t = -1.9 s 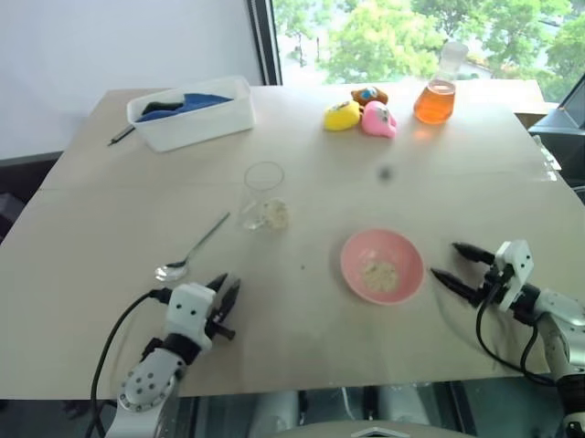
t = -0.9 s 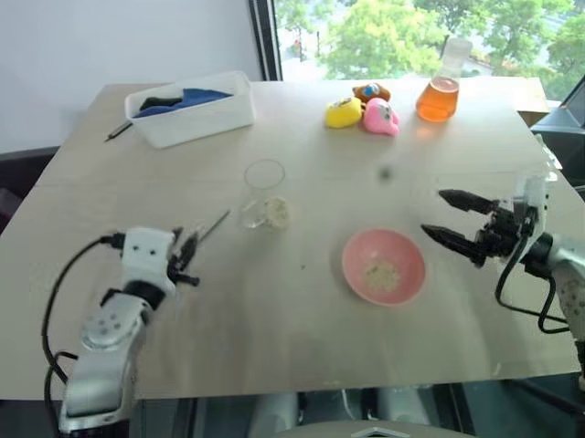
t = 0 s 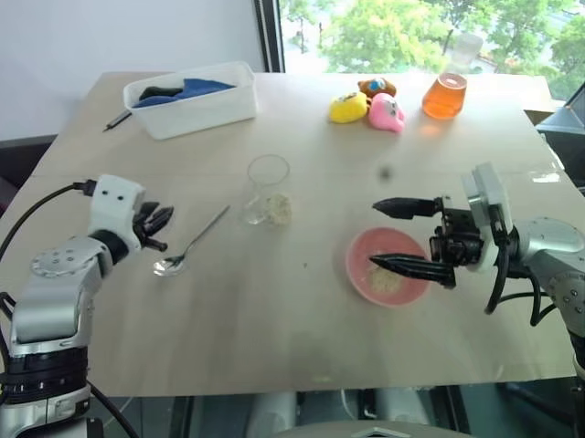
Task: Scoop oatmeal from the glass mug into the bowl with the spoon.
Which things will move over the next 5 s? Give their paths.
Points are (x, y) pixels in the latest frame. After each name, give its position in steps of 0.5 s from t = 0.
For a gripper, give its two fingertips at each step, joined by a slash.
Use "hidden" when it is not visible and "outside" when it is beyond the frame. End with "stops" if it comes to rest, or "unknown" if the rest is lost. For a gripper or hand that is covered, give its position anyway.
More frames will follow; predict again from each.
metal spoon: (192, 248) (192, 248) (188, 248) (191, 272) (232, 280) (286, 269) (291, 271) (292, 268) (292, 263) (311, 234) (315, 224)
left gripper: (159, 203)/(173, 207) (173, 221)/(201, 235) (186, 235)/(201, 244) (193, 267)/(198, 269) (233, 275)/(238, 278) (287, 264)/(292, 267) (292, 265)/(296, 269) (291, 261)/(298, 269) (267, 241)/(299, 275) (190, 210)/(240, 233) (215, 188)/(235, 197)
right gripper: (373, 205)/(369, 258) (373, 204)/(368, 256) (373, 202)/(367, 252) (371, 210)/(364, 258) (350, 224)/(337, 257) (324, 233)/(303, 247) (312, 232)/(296, 241) (305, 232)/(295, 237) (305, 229)/(300, 233) (324, 200)/(319, 203) (328, 191)/(323, 193)

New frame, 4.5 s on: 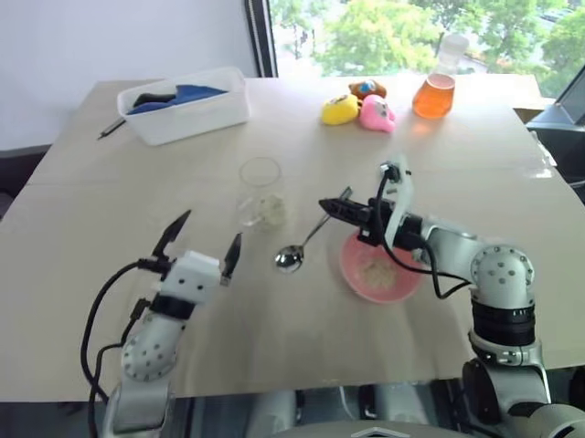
metal spoon: (311, 234) (315, 224) (317, 160) (300, 126) (288, 147) (293, 171) (297, 183) (300, 178) (305, 163) (309, 156) (316, 158)
glass mug: (264, 195) (260, 193) (263, 191) (266, 195) (271, 197) (280, 196) (285, 197) (287, 197) (285, 196) (285, 195) (291, 196)
spoonful of oatmeal: (274, 213) (268, 210) (270, 209) (271, 212) (274, 214) (283, 216) (286, 214) (286, 206) (286, 195) (286, 191) (288, 191)
left gripper: (190, 210)/(240, 233) (215, 188)/(235, 197) (229, 180)/(237, 186) (234, 175)/(241, 180) (241, 172)/(247, 176) (254, 172)/(260, 177) (261, 169)/(267, 174) (263, 166)/(268, 171) (261, 166)/(266, 172) (261, 167)/(266, 172) (266, 170)/(271, 175)
right gripper: (324, 200)/(319, 203) (328, 191)/(323, 193) (332, 124)/(326, 126) (309, 87)/(304, 90) (289, 112)/(283, 116) (291, 142)/(286, 147) (298, 152)/(293, 156) (306, 145)/(300, 148) (310, 133)/(305, 136) (316, 127)/(310, 129) (328, 125)/(323, 128)

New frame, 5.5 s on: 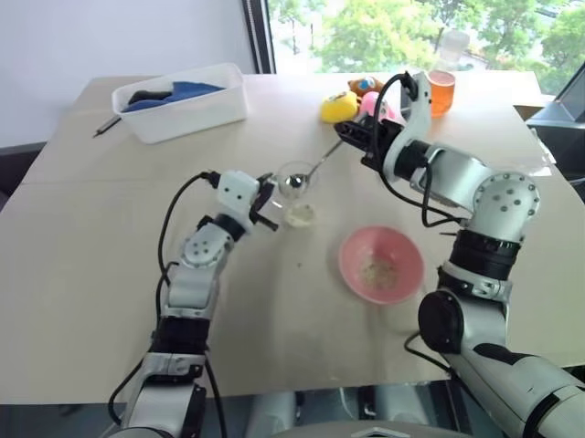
metal spoon: (322, 159) (339, 148) (346, 148) (347, 153) (356, 149) (381, 169) (410, 209) (427, 237) (425, 241) (419, 236) (417, 202)
glass mug: (296, 196) (304, 195) (308, 194) (310, 195) (311, 195) (312, 197) (316, 200) (320, 202) (324, 202) stops
spoonful of oatmeal: (290, 190) (301, 177) (304, 173) (303, 173) (311, 167) (334, 186) (363, 225) (384, 257) (390, 271) stops
left gripper: (271, 172)/(276, 178) (280, 169)/(285, 174) (284, 167)/(288, 172) (285, 168)/(290, 173) (286, 168)/(291, 173) (287, 170)/(292, 176) (292, 175)/(296, 181) (299, 178)/(301, 183) (302, 177)/(305, 183) stops
right gripper: (340, 123)/(335, 126) (363, 114)/(356, 116) (372, 115)/(366, 118) (375, 123)/(369, 126) (386, 121)/(380, 125) (410, 141)/(405, 145) (438, 183)/(433, 186) (450, 209)/(444, 212) (433, 207)/(427, 211) (422, 202)/(416, 207) (437, 168)/(430, 172)

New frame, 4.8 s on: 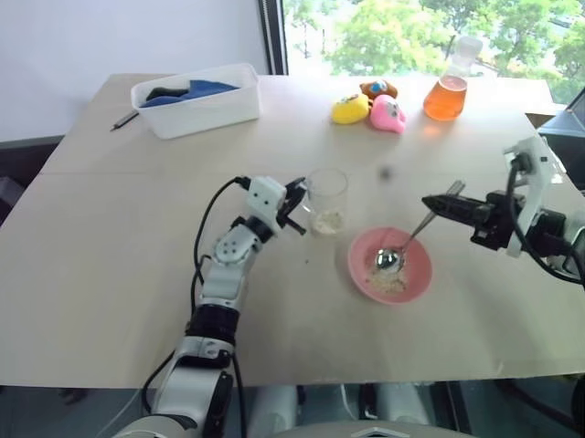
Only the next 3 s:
metal spoon: (416, 231) (420, 158) (373, 162) (339, 198) (341, 201) (344, 204) (345, 204)
left gripper: (304, 178)/(307, 183) (303, 178)/(306, 184) (306, 179)/(309, 185) (307, 180)/(310, 186) (303, 178)/(311, 191) (291, 182)/(309, 201) (282, 190)/(303, 208)
right gripper: (428, 196)/(421, 200) (450, 127)/(443, 130) (399, 116)/(392, 120) (366, 121)/(356, 126) (385, 97)/(375, 101) (399, 99)/(389, 103) (410, 107)/(400, 110)

